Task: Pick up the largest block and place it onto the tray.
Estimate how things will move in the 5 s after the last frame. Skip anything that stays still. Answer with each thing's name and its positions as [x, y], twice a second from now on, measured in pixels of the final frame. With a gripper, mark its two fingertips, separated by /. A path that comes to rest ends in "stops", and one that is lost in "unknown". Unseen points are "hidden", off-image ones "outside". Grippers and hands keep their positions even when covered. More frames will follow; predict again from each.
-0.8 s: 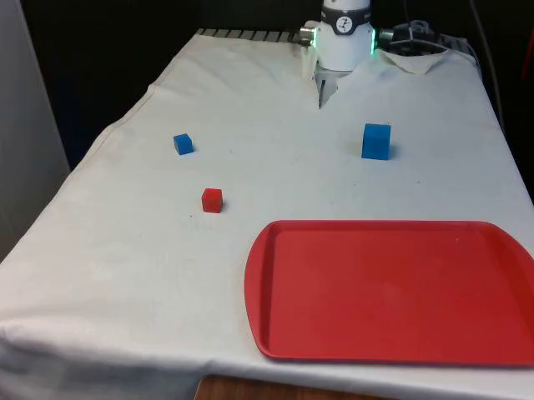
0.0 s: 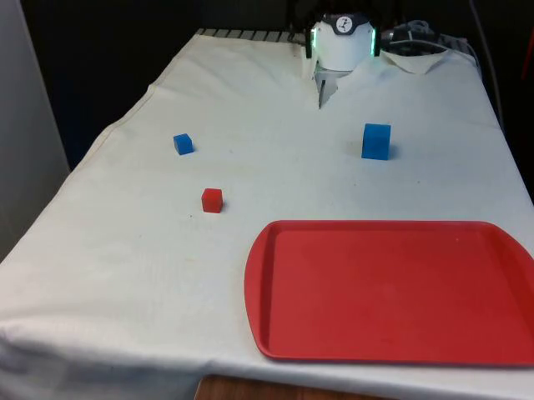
large blue block: [376, 142] [376, 142] [376, 142] [376, 142] [376, 142] [376, 142] [376, 142] [376, 142] [377, 140] [379, 136] [383, 132]
black gripper: [309, 57]/[377, 56] [307, 72]/[372, 71] [307, 84]/[370, 84] [311, 90]/[371, 90] [324, 102]/[382, 102] [337, 114]/[392, 113] [347, 123]/[400, 123] [351, 131]/[402, 133] [354, 135]/[400, 138] [361, 136]/[397, 138] [367, 133]/[399, 134]

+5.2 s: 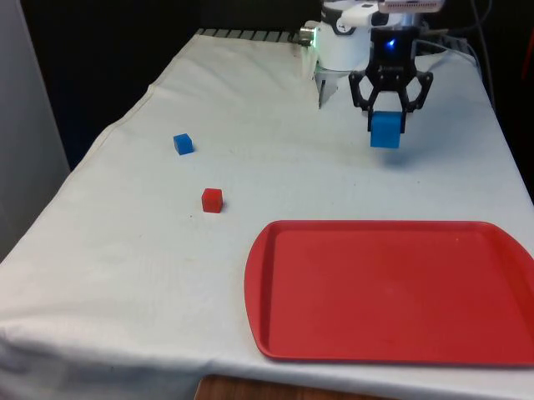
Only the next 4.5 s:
large blue block: [385, 130] [390, 125] [397, 121] [403, 117] [399, 136] [391, 161] [384, 192] [377, 232] [375, 248] [375, 248]
black gripper: [370, 131]/[402, 132] [373, 127]/[408, 128] [378, 123]/[415, 124] [384, 118]/[422, 120] [378, 137]/[418, 140] [370, 161]/[411, 166] [362, 190]/[405, 198] [356, 230]/[398, 239] [343, 232]/[409, 246] [341, 217]/[410, 232]

